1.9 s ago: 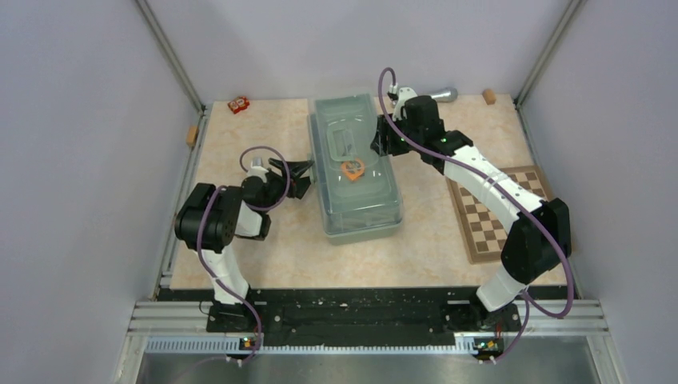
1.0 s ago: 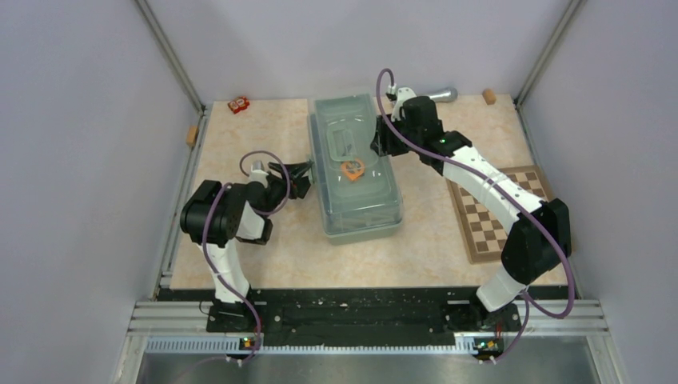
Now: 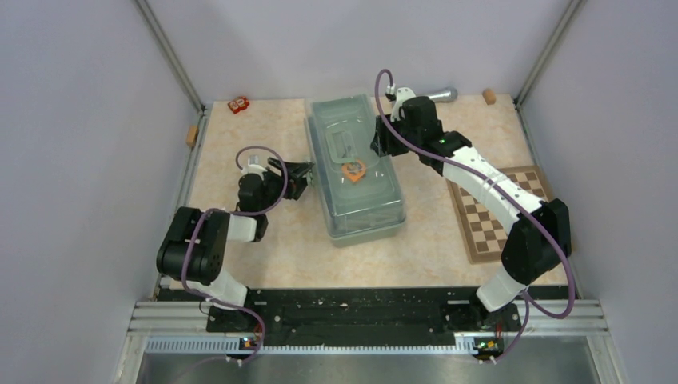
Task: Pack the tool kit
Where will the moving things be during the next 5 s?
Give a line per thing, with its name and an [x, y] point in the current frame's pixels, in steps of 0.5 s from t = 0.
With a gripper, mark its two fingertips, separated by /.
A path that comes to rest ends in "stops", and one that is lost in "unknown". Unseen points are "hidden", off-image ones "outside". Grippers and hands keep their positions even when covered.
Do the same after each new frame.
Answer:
robot's left gripper: [311, 177]/[313, 163] [310, 178]/[313, 164] [309, 180]/[313, 167] [309, 180]/[313, 167] [311, 181]/[314, 169] [311, 183]/[314, 167] [307, 185]/[313, 169] [308, 176]/[312, 168] [310, 173]/[313, 165] [310, 176]/[313, 164] [271, 153]/[288, 138]
robot's right gripper: [372, 146]/[385, 143] [372, 146]/[385, 143] [371, 146]/[385, 143] [371, 146]/[384, 143] [372, 146]/[385, 143] [372, 146]/[385, 142] [372, 146]/[385, 142] [372, 146]/[385, 142] [372, 146]/[385, 143] [371, 146]/[385, 142] [390, 139]/[417, 134]

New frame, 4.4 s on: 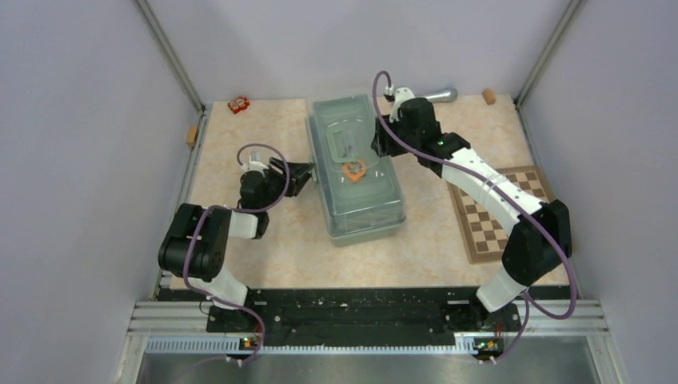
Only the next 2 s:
robot's left gripper: [311, 174]/[313, 164] [281, 159]/[295, 144] [205, 159]/[236, 145] [139, 197]/[176, 177] [125, 214]/[160, 189]
robot's right gripper: [372, 146]/[385, 142] [381, 143]/[406, 137] [458, 137]/[495, 140] [513, 159]/[557, 170] [520, 161]/[565, 173]

